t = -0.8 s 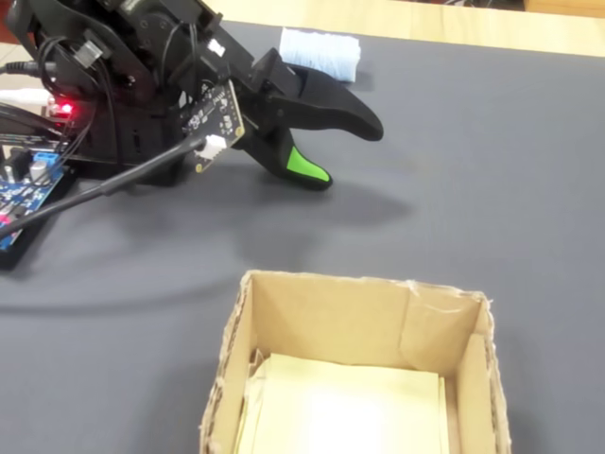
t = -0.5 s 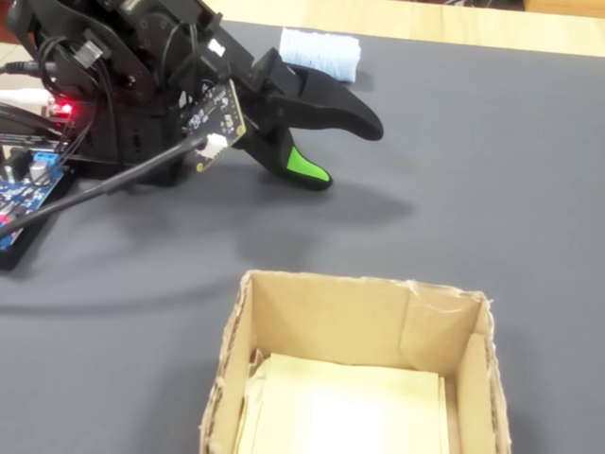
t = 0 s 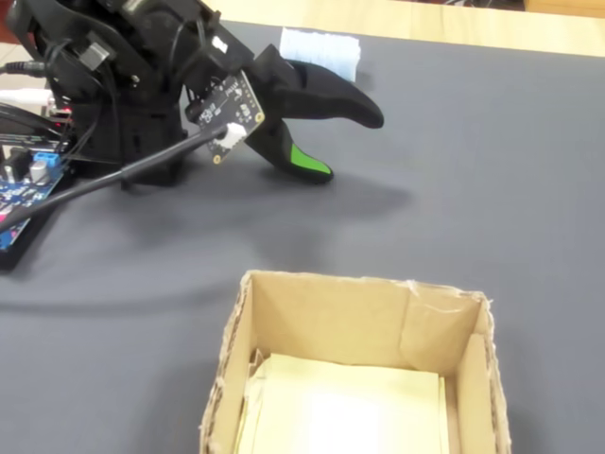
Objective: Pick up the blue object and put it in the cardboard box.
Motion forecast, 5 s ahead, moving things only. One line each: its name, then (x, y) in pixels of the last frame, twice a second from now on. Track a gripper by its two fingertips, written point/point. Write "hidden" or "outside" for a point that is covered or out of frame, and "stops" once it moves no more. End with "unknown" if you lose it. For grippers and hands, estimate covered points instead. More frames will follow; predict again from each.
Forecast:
light blue yarn roll: (320, 56) (320, 56) (320, 56) (320, 56) (320, 56) (320, 56) (321, 55) (324, 54) (343, 48) (401, 60) (427, 113)
black robot gripper: (331, 176)/(381, 123) (332, 167)/(377, 106) (324, 151)/(361, 86) (314, 133)/(342, 66) (292, 114)/(311, 44) (300, 80)/(316, 16) (297, 73)/(316, 22) (301, 71)/(317, 30) (320, 64)/(338, 28) (383, 74)/(412, 35) (420, 121)/(453, 84)

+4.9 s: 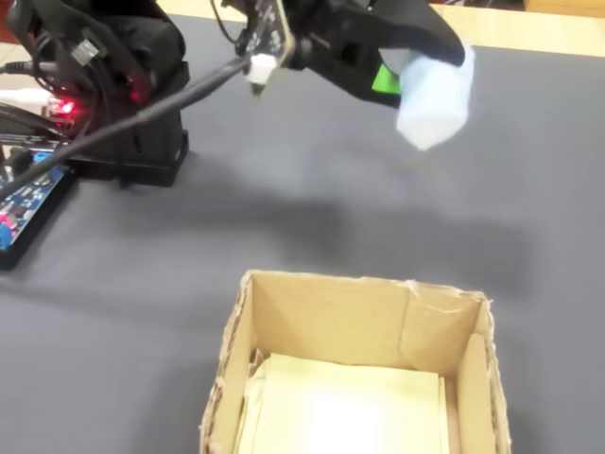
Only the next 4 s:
light blue yarn roll: (436, 93) (391, 196) (346, 300) (356, 369) (379, 430) (384, 442) stops
black robot gripper: (427, 103)/(461, 61) (391, 193)/(419, 178) (354, 283)/(377, 295) (387, 234)/(422, 213) (436, 151)/(489, 80) (396, 151)/(448, 87) (345, 180)/(396, 129) (331, 188)/(381, 140) (331, 188)/(381, 140)

